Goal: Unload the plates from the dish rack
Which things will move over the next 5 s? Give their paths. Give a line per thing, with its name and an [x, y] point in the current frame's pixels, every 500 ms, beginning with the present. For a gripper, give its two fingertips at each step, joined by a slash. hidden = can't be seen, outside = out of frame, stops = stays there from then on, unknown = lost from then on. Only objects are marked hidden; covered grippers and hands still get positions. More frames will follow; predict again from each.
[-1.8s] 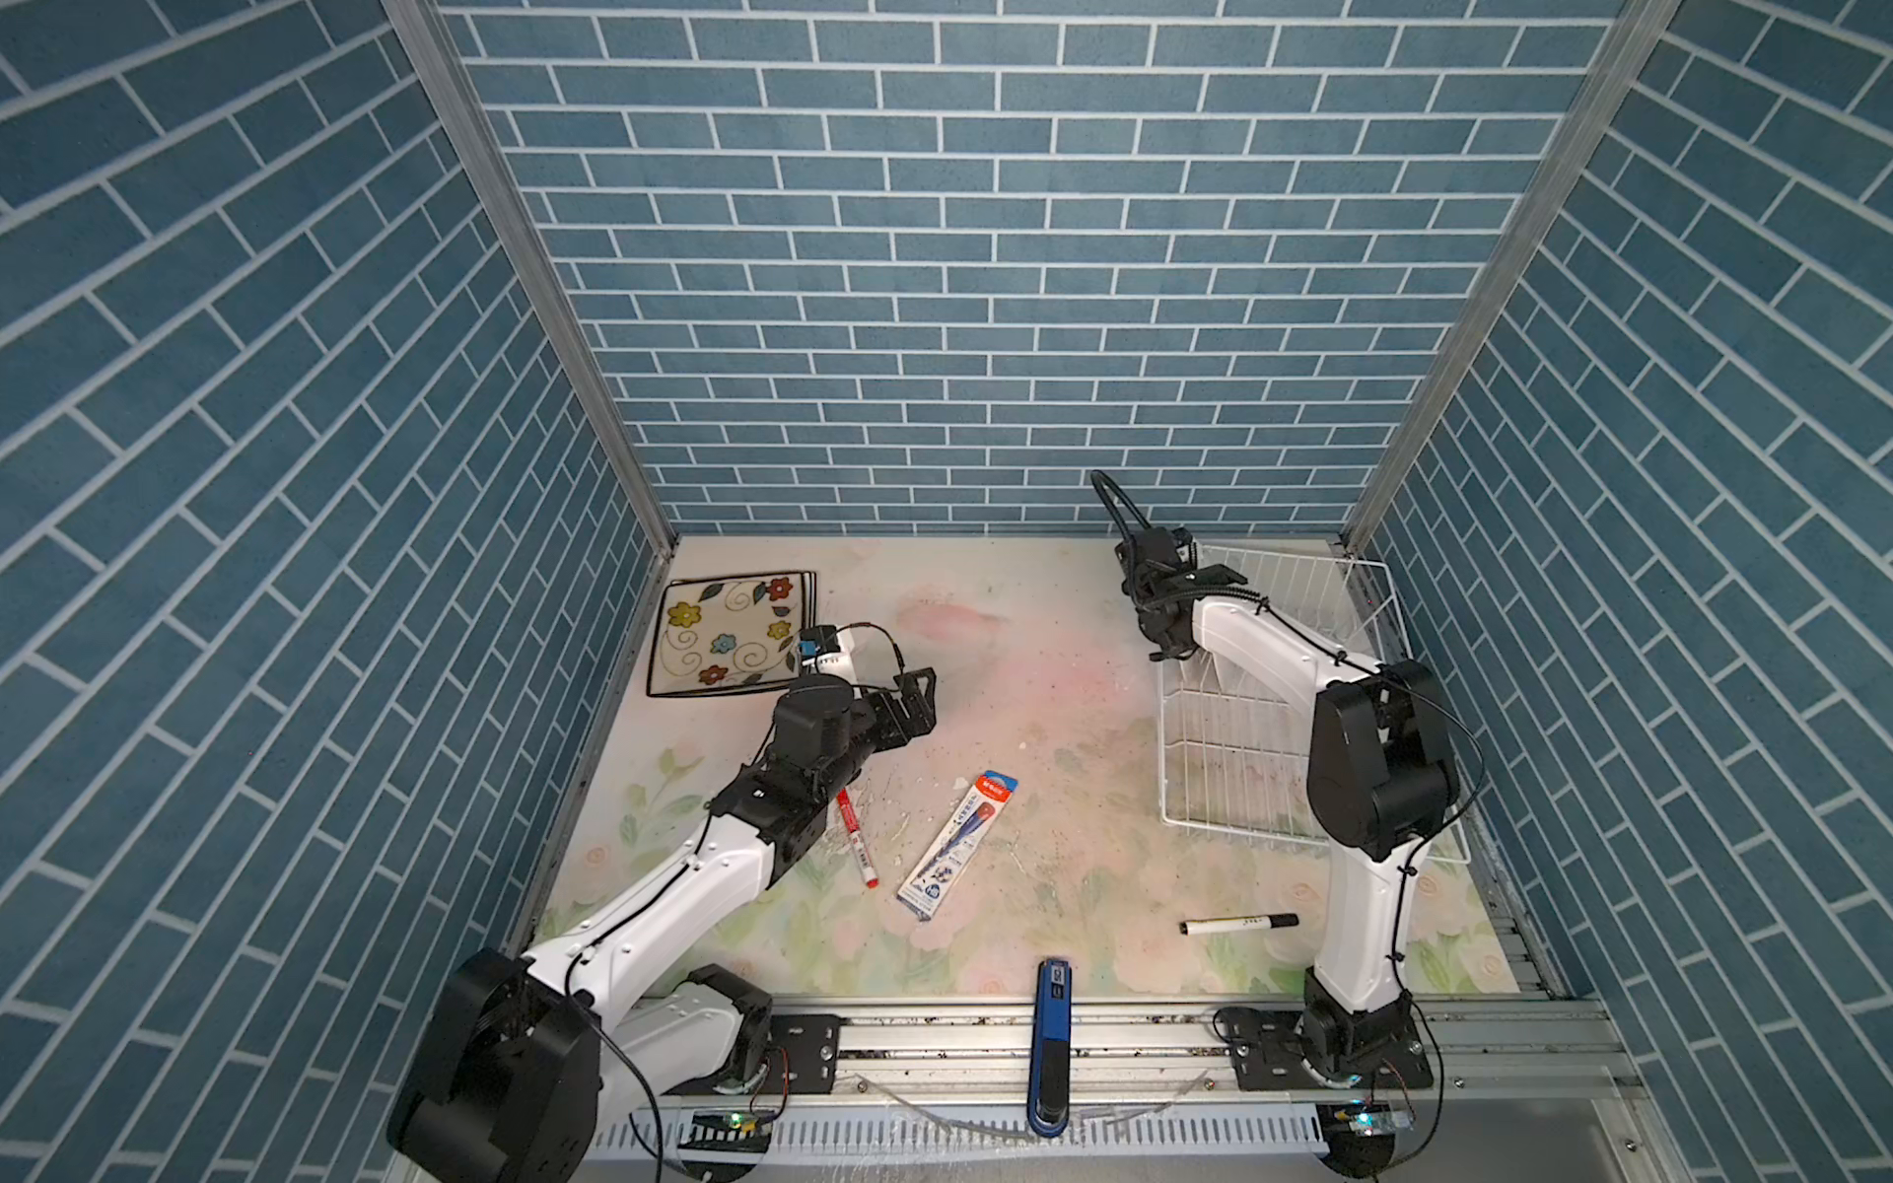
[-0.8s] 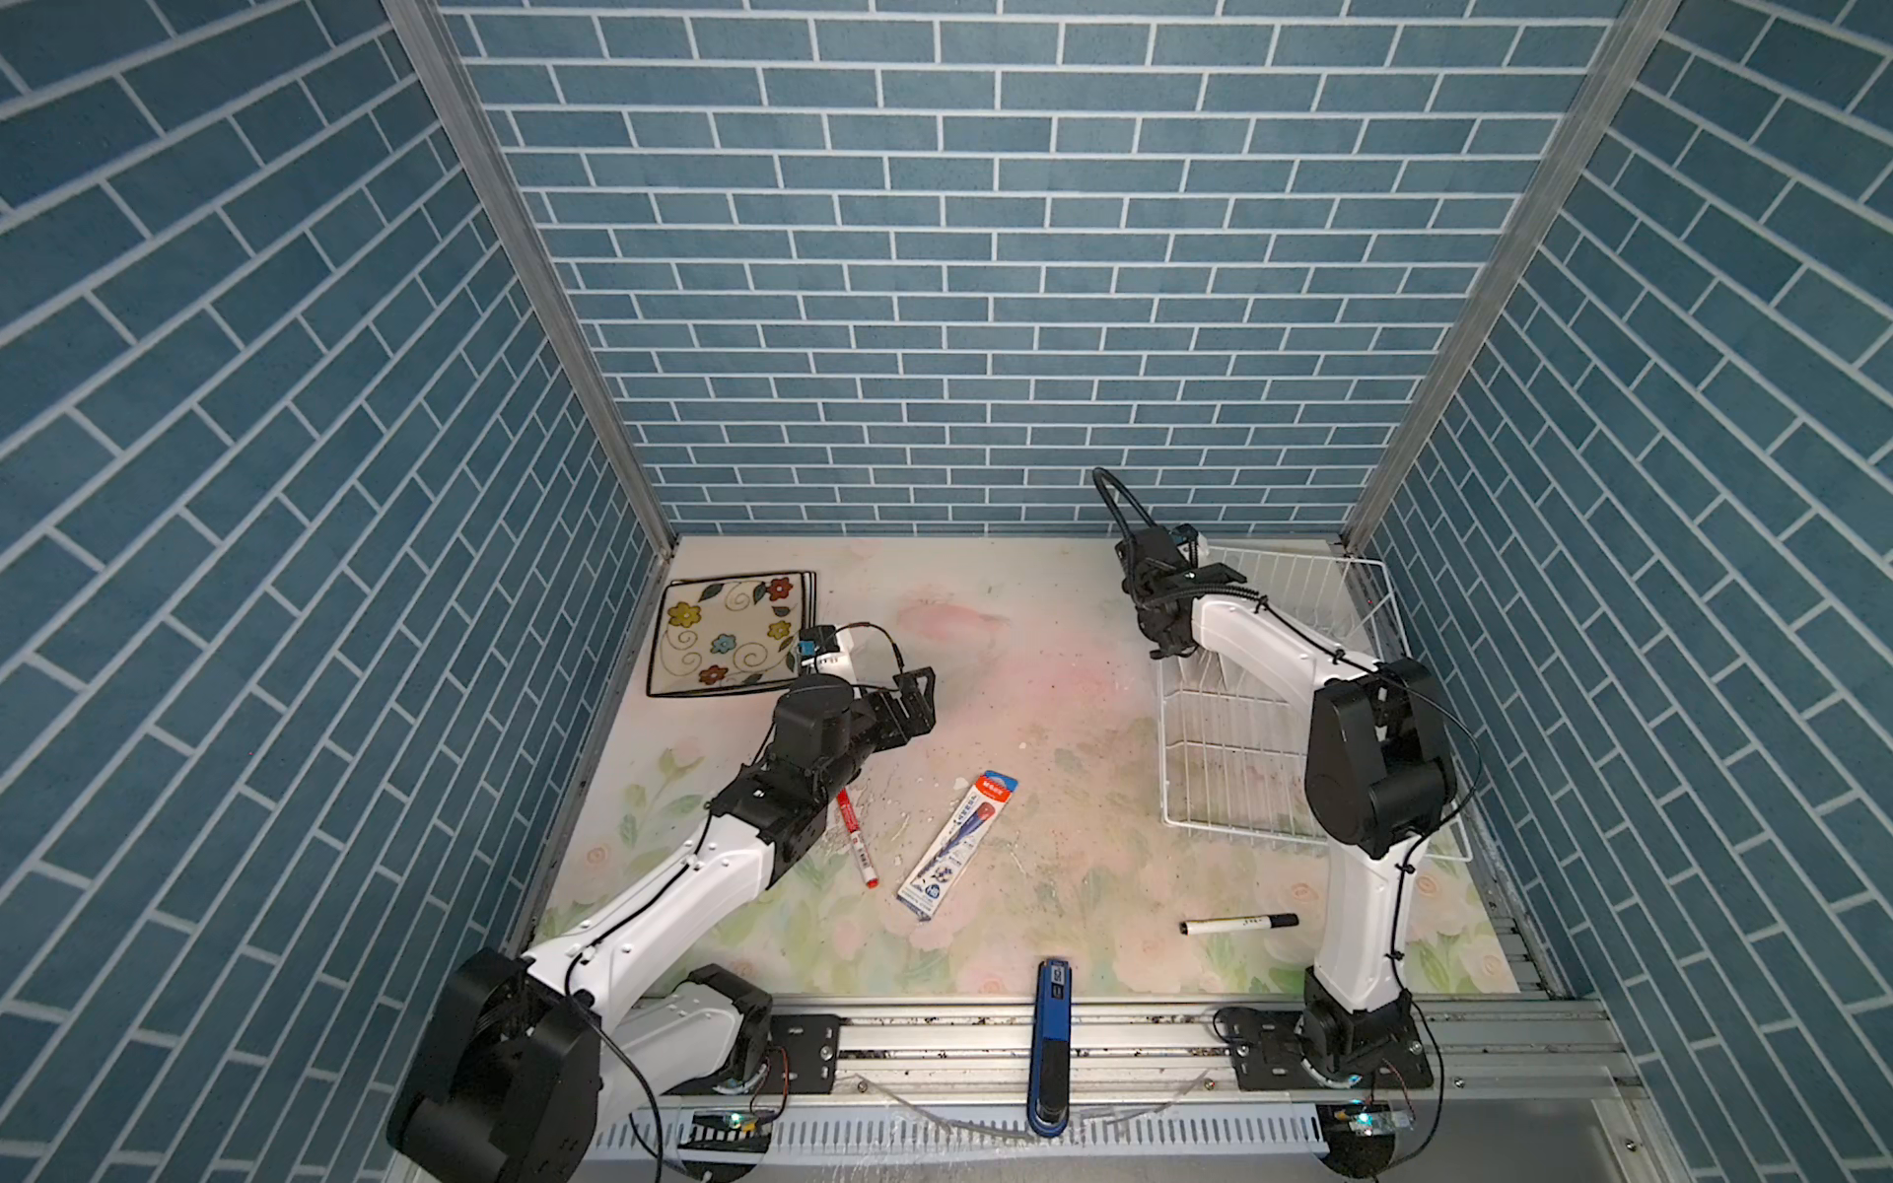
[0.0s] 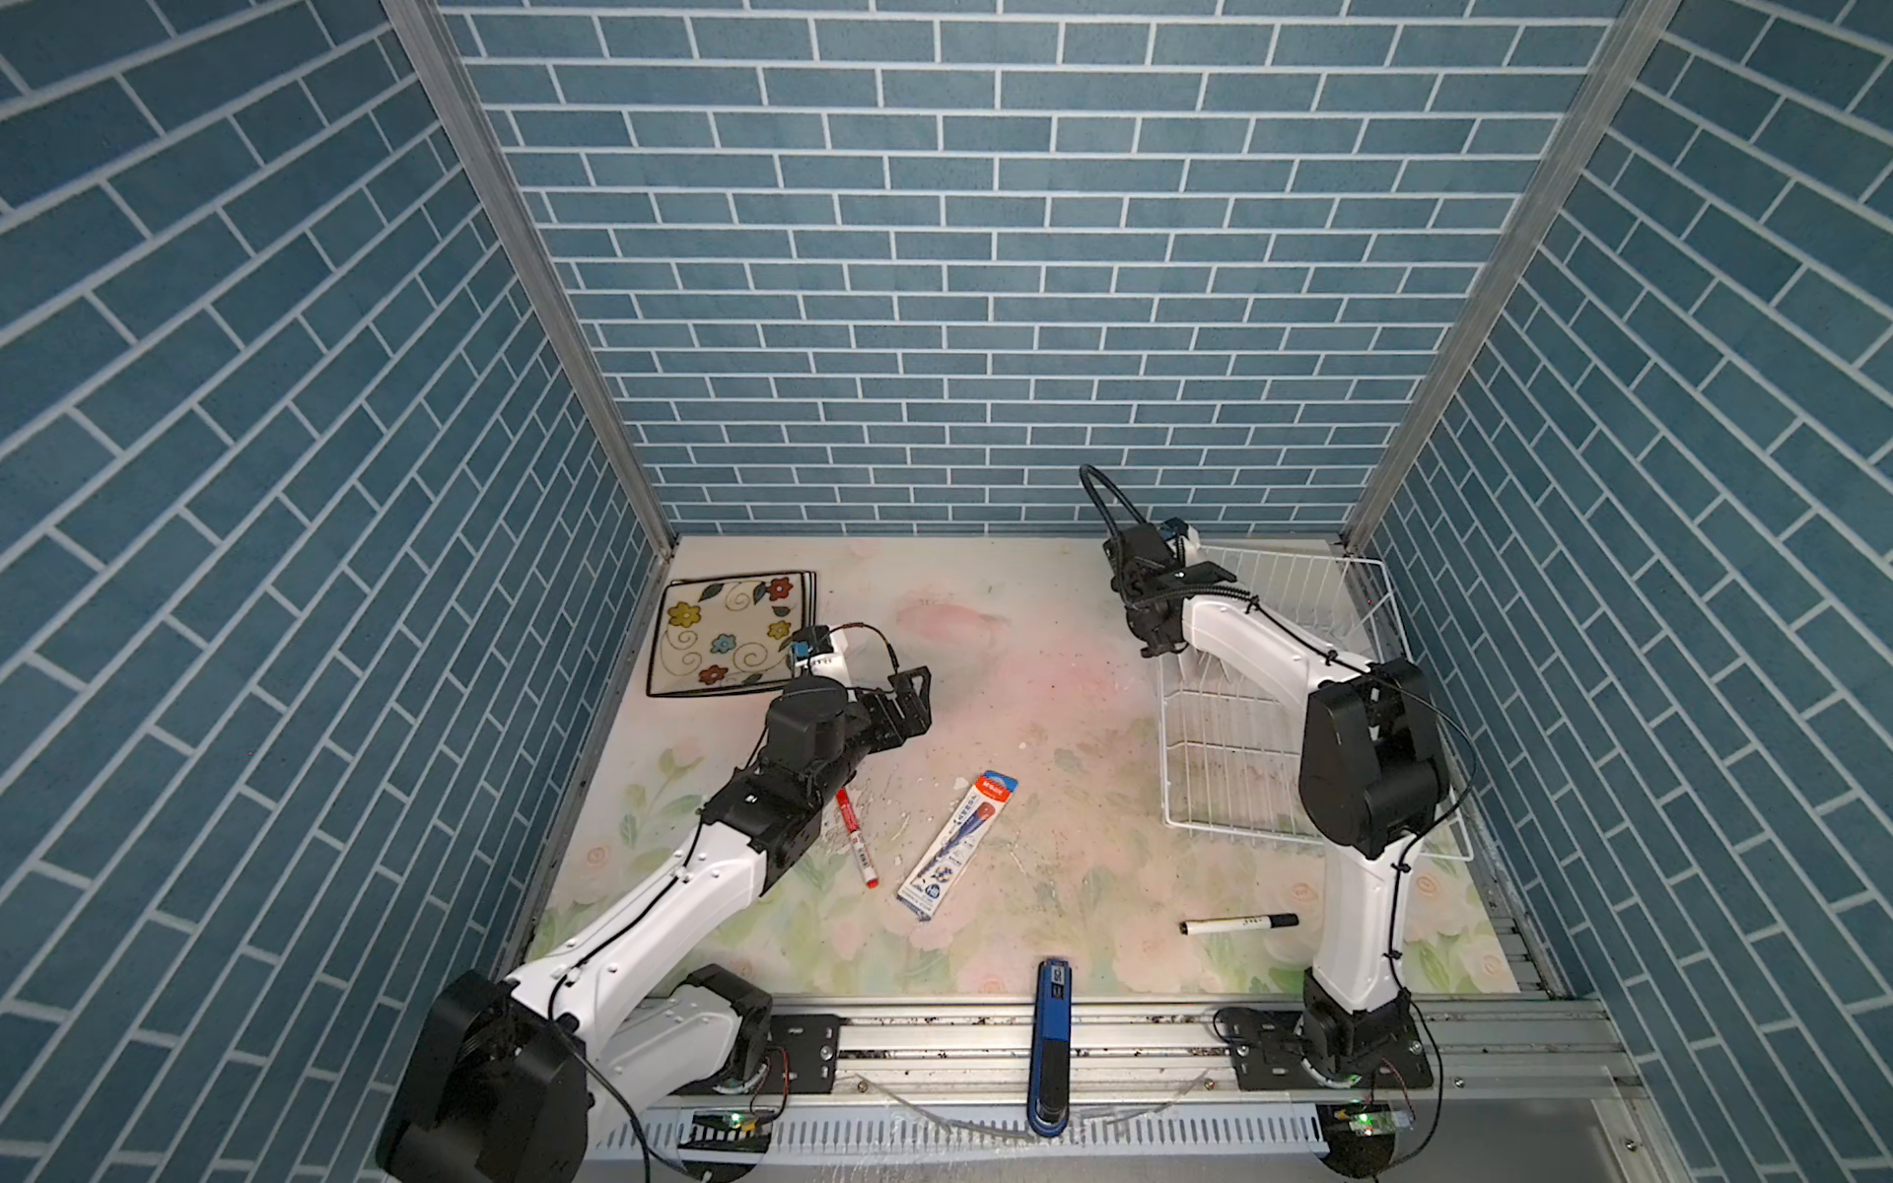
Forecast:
white plate with orange sunburst: hidden [1198, 586] [1227, 564] [1242, 572] [1237, 579] [1200, 574] [1157, 583] [1129, 593] [1105, 609] [1081, 620] [1047, 630]
robot's left gripper: [865, 691]/[928, 673] [868, 694]/[930, 676] [873, 691]/[935, 674] [895, 684]/[954, 670] [909, 686]/[966, 673] [920, 666]/[976, 658] [943, 655]/[992, 645] [962, 640]/[1003, 629] [969, 643]/[1007, 628] [962, 639]/[997, 622] [958, 644]/[988, 625]
robot's right gripper: [1219, 604]/[1226, 601] [1222, 579]/[1229, 577] [1239, 549]/[1247, 547] [1297, 574]/[1307, 574] [1263, 601]/[1273, 602] [1236, 588]/[1245, 590] [1198, 595]/[1205, 597] [1163, 605]/[1170, 607] [1142, 625]/[1148, 627] [1116, 634]/[1121, 636] [1083, 640]/[1087, 643]

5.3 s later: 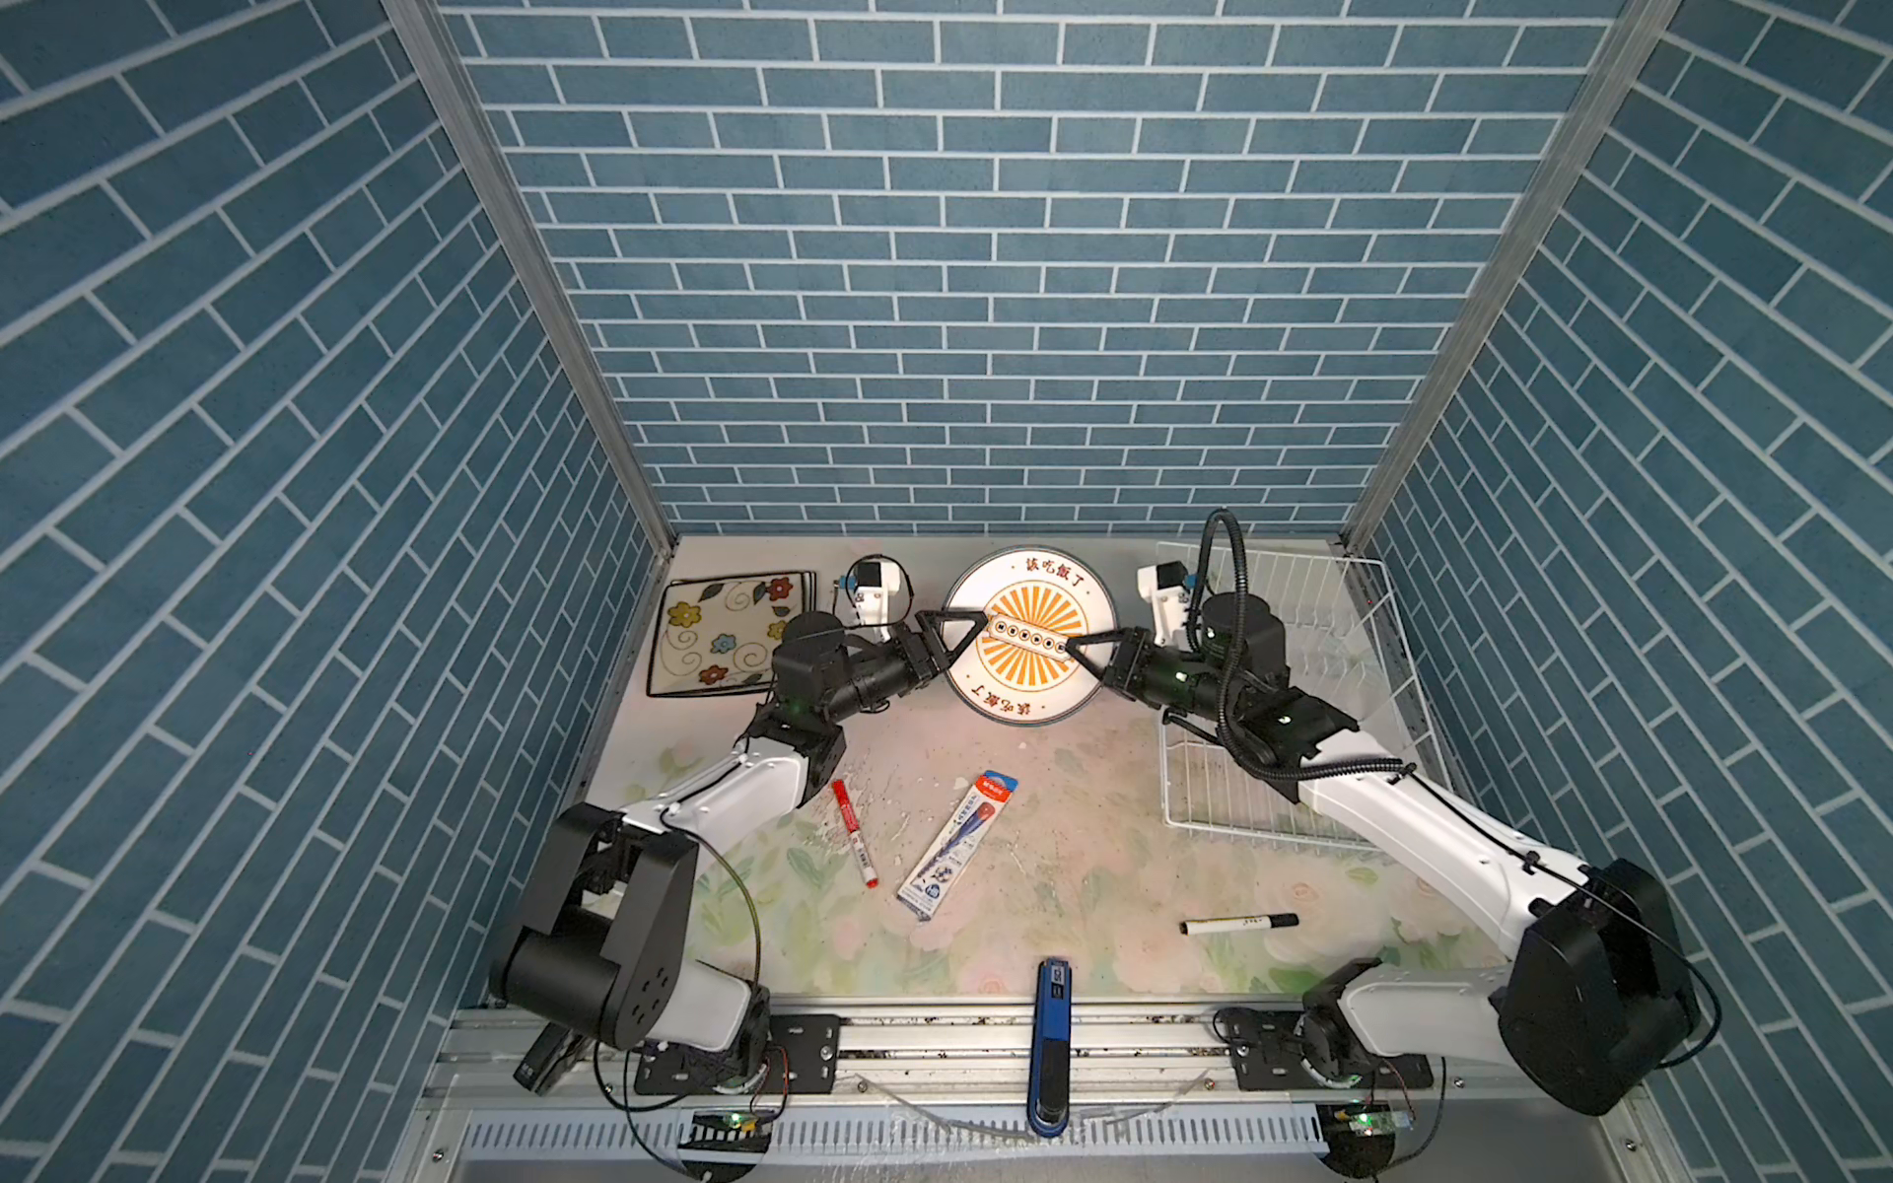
white plate with orange sunburst: [1029, 636] [1017, 641] [1015, 639] [994, 632] [959, 638] [932, 665] [932, 653] [932, 641] stops
robot's left gripper: [966, 634]/[984, 618] [972, 626]/[978, 619] [969, 620]/[971, 618] [939, 615]/[940, 613] [913, 628]/[916, 626] [887, 654]/[891, 651] [887, 657]/[890, 654] [885, 633]/[888, 630] stops
robot's right gripper: [1067, 645]/[1071, 647] [1056, 649]/[1060, 651] [1055, 647]/[1058, 649] [1048, 638]/[1065, 653] [1060, 634]/[1081, 651] [1067, 646]/[1090, 662] [1074, 656]/[1099, 672] [1081, 659]/[1107, 676] stops

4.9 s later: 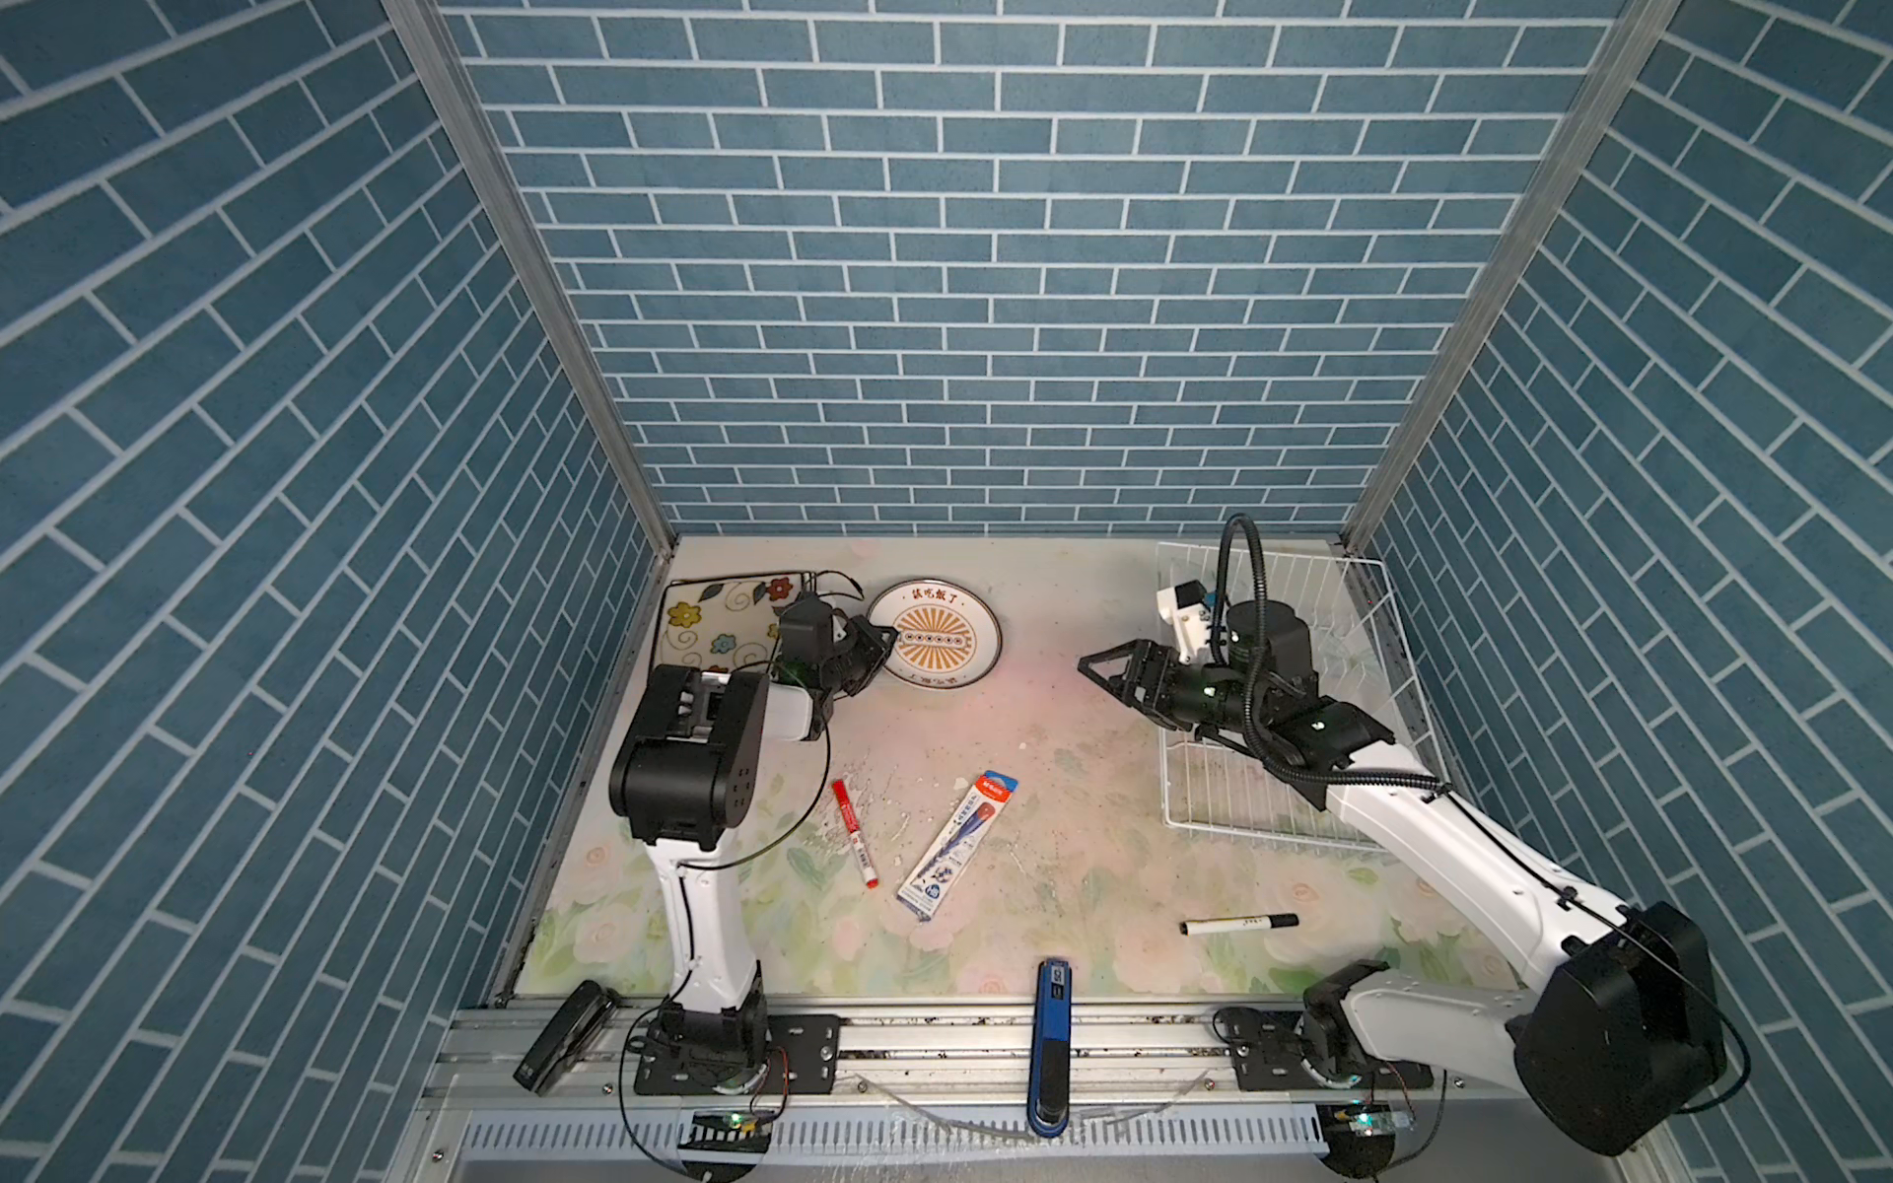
robot's left gripper: [893, 634]/[895, 631] [897, 638]/[899, 634] [899, 640]/[902, 636] [899, 640]/[902, 635] [892, 649]/[906, 630] [877, 650]/[906, 614] [857, 660]/[892, 621] [847, 621]/[887, 586] [849, 602]/[916, 592] [865, 654]/[929, 648] [891, 682]/[951, 675]
robot's right gripper: [1082, 664]/[1109, 682] [1082, 669]/[1111, 687] [1088, 677]/[1118, 694] [1094, 677]/[1125, 693] [1098, 679]/[1129, 695] [1104, 680]/[1136, 695] [1115, 683]/[1148, 697] [1154, 701]/[1196, 717] [1189, 709]/[1242, 726] [1182, 668]/[1240, 674] [1158, 626]/[1214, 624]

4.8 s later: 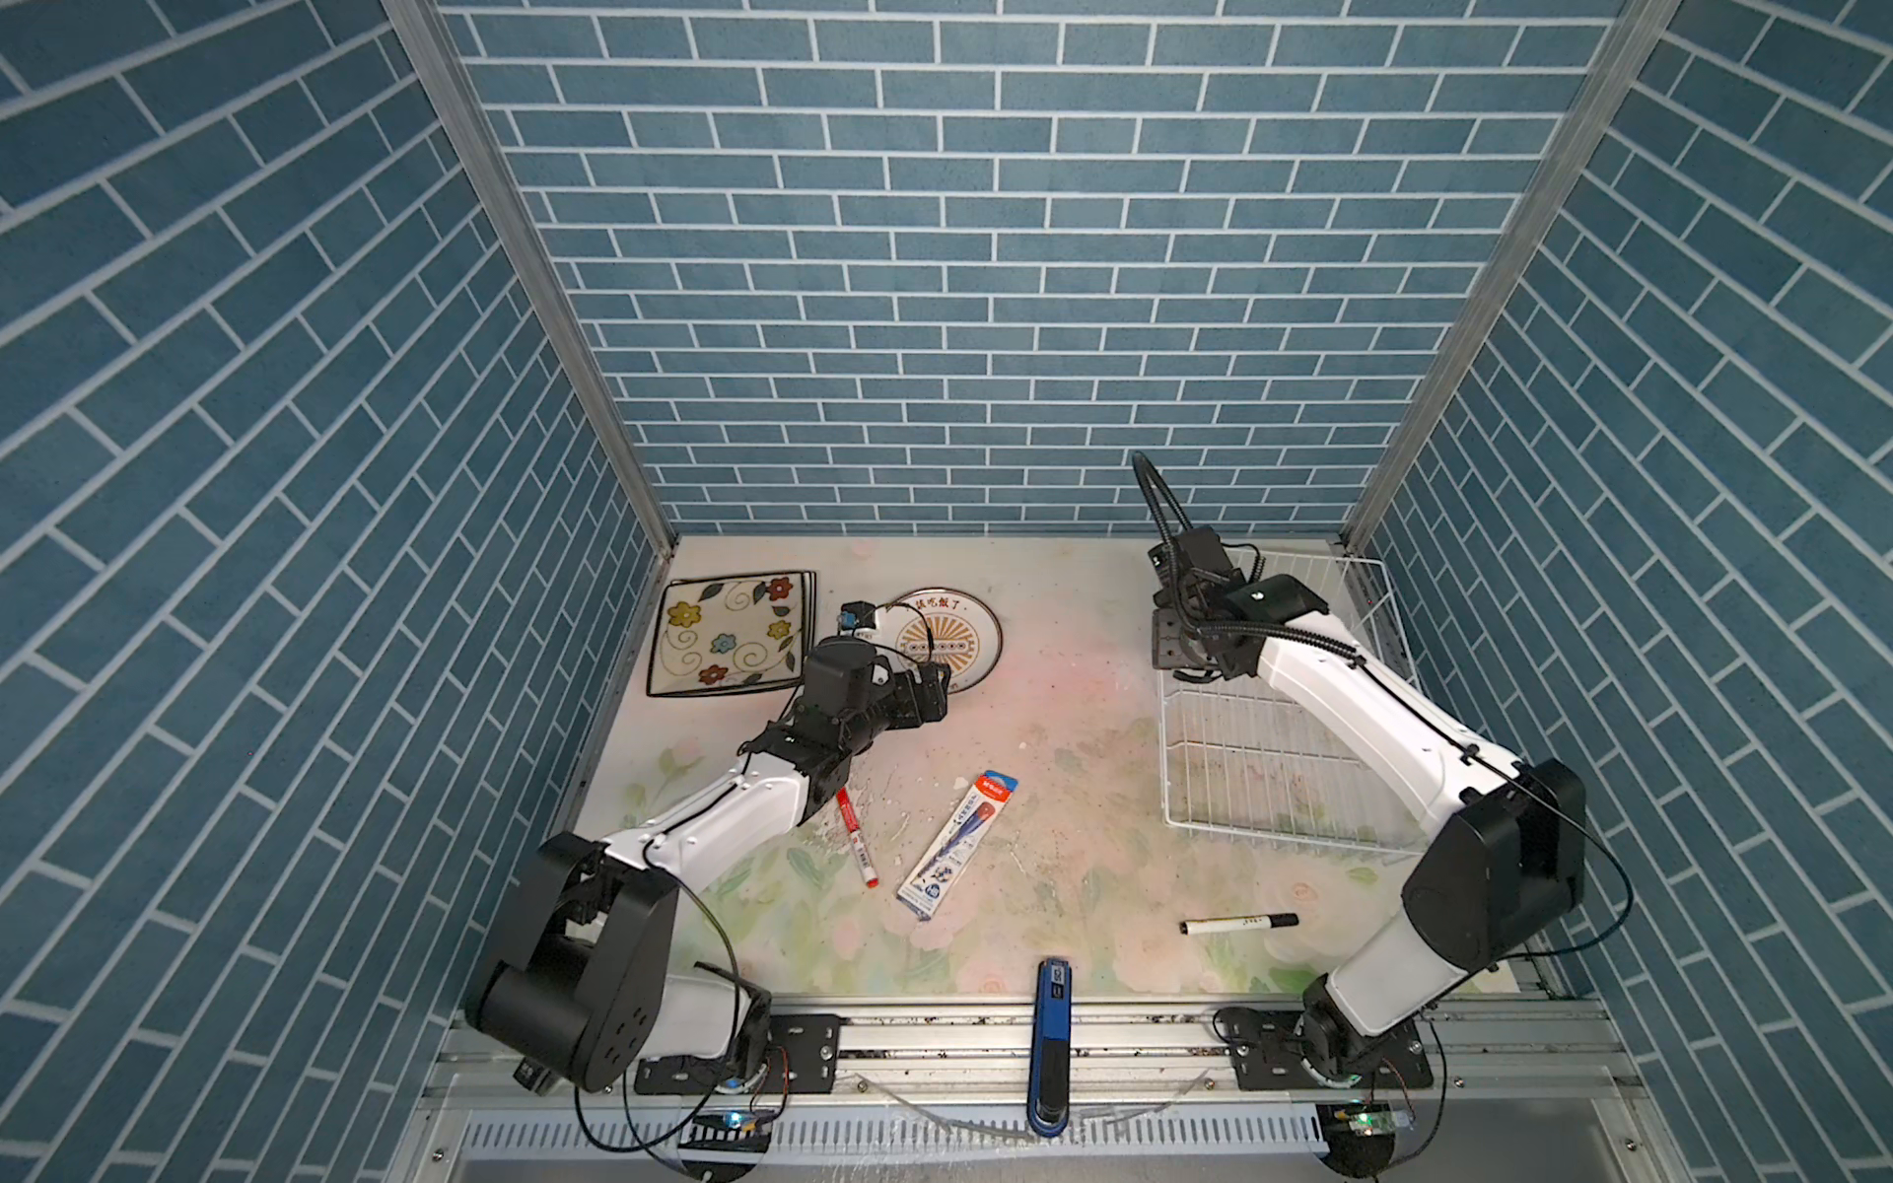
robot's right gripper: [1167, 643]/[1223, 643] [1144, 607]/[1197, 601] [1150, 598]/[1197, 587] [1159, 597]/[1193, 586] [1164, 599]/[1186, 591] [1175, 597]/[1194, 590] stops

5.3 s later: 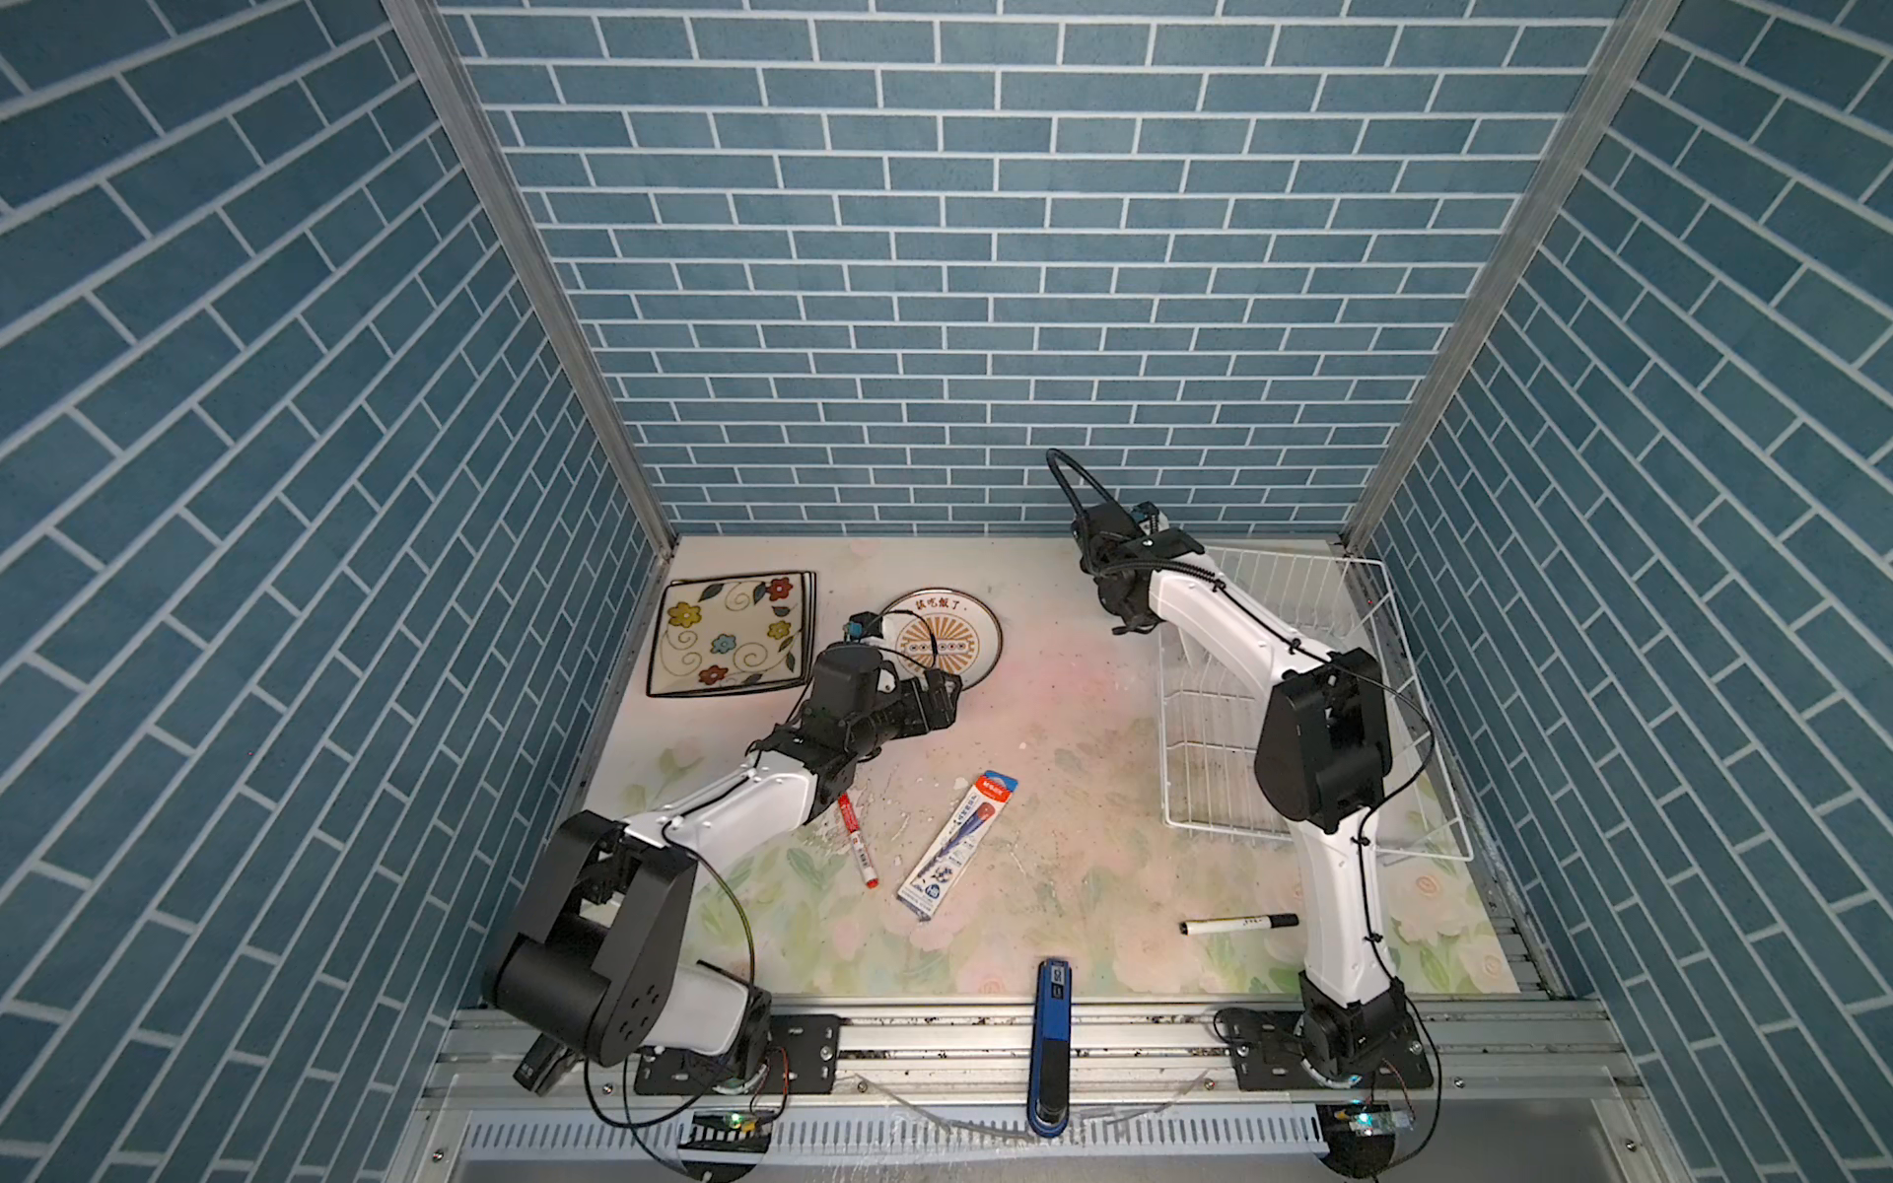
white plate with green rim: hidden hidden hidden hidden [1195, 559] [1162, 591] [1103, 614] [1061, 633] [1044, 636] stops
robot's left gripper: [904, 693]/[961, 682] [902, 693]/[959, 682] [900, 685]/[958, 675] [888, 686]/[948, 676] [902, 686]/[958, 674] [919, 680]/[969, 666] [932, 681]/[979, 664] [969, 682]/[998, 662] [986, 669]/[1002, 653] [994, 655]/[999, 649] [988, 647]/[989, 645]
robot's right gripper: [1187, 592]/[1194, 590] [1190, 577]/[1198, 574] [1190, 554]/[1198, 551] [1220, 536]/[1230, 535] [1220, 562]/[1231, 562] [1189, 589]/[1198, 590] [1128, 610]/[1135, 611] [1091, 630]/[1096, 632] [1074, 635]/[1078, 638] [1071, 635]/[1074, 639] [1063, 623]/[1082, 647]

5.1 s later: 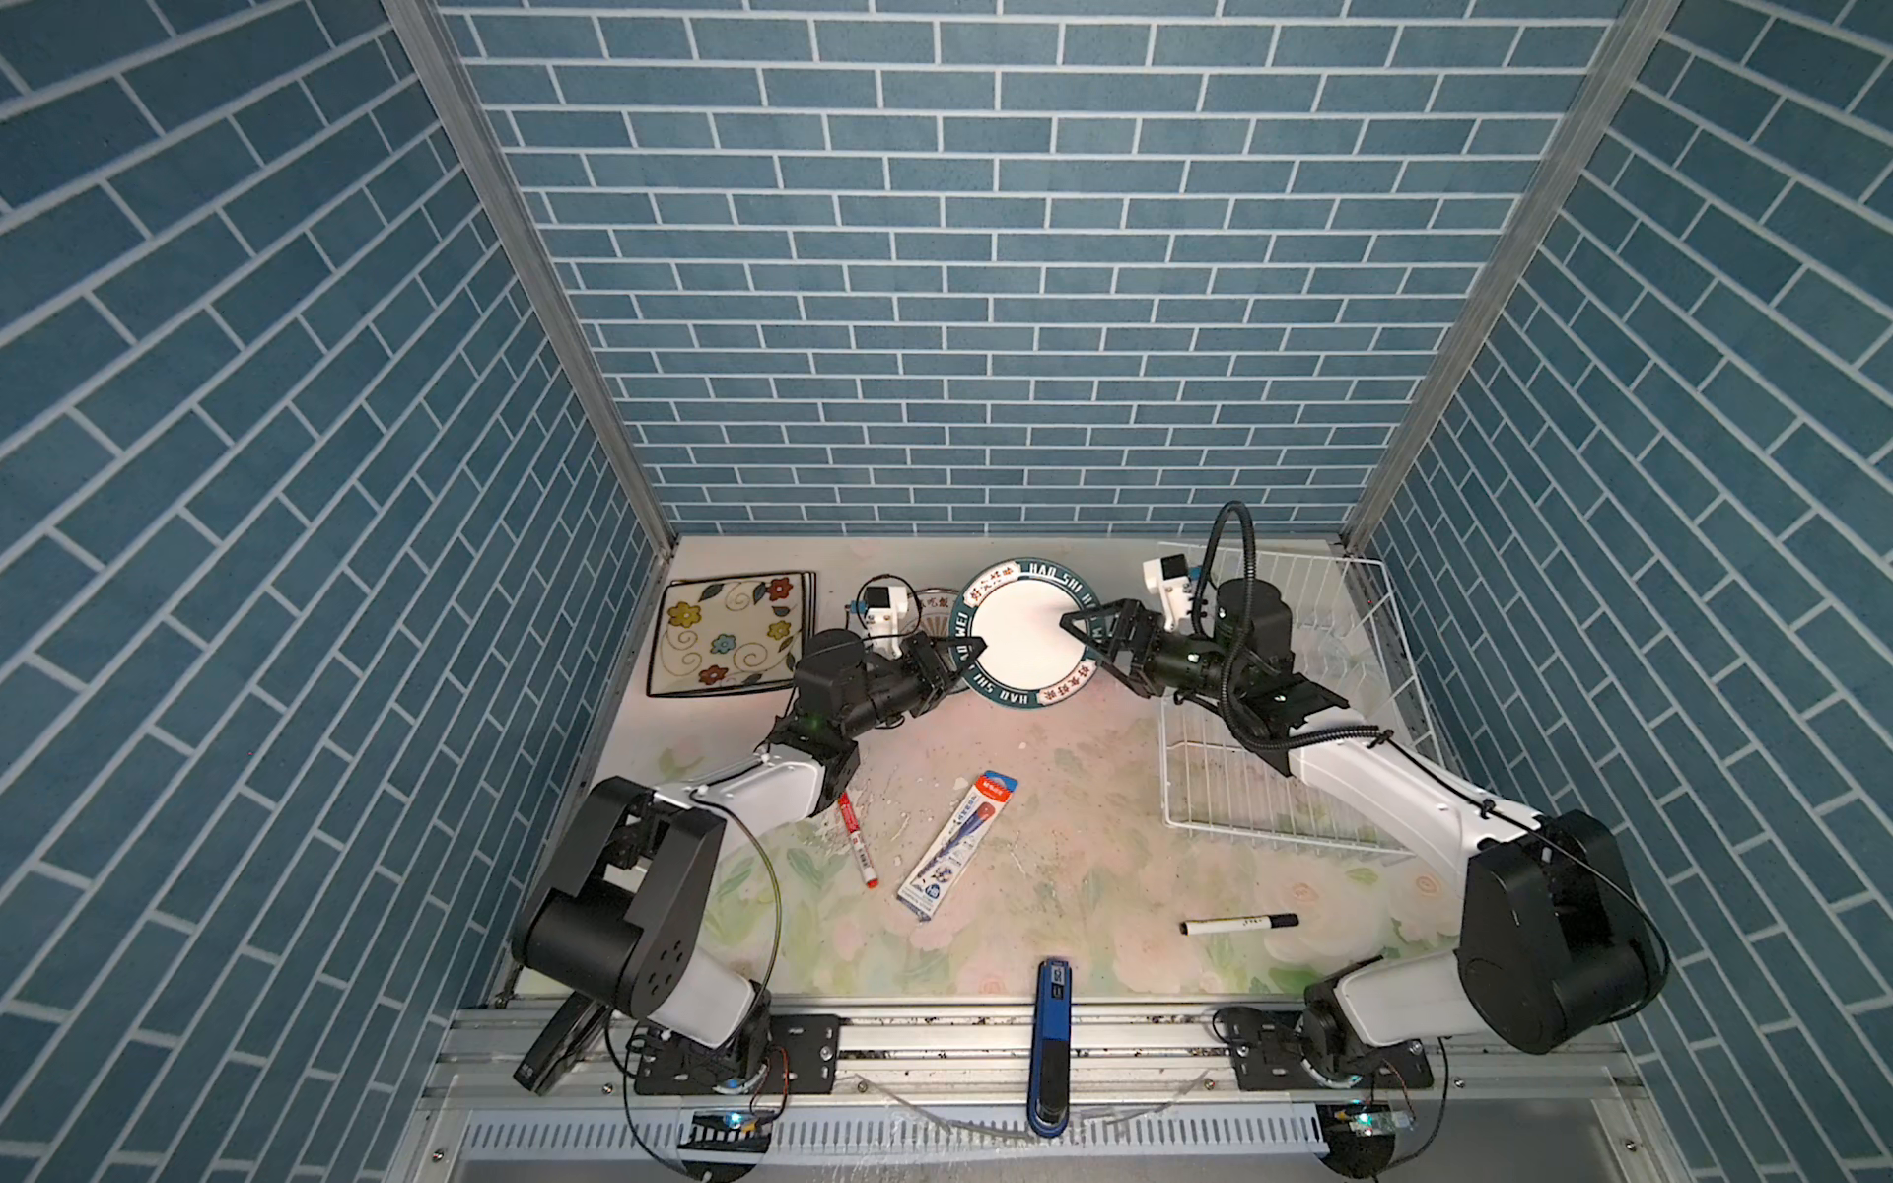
white plate with green rim: [1026, 633] [973, 643] [927, 655] [920, 645] [920, 630] [928, 631] stops
robot's left gripper: [981, 645]/[983, 643] [927, 660]/[930, 657] [884, 664]/[887, 661] [883, 656]/[885, 653] [884, 641]/[886, 638] [889, 639]/[892, 637] [900, 640]/[902, 638] [899, 644]/[902, 641] [895, 645]/[904, 636] [888, 653]/[911, 630] [878, 651]/[915, 625]
robot's right gripper: [1064, 620]/[1088, 649] [1083, 619]/[1109, 650] [1087, 627]/[1116, 657] [1092, 639]/[1125, 667] [1093, 644]/[1128, 670] [1095, 643]/[1130, 669] [1095, 644]/[1131, 670] [1099, 646]/[1137, 672] [1104, 644]/[1142, 670] stops

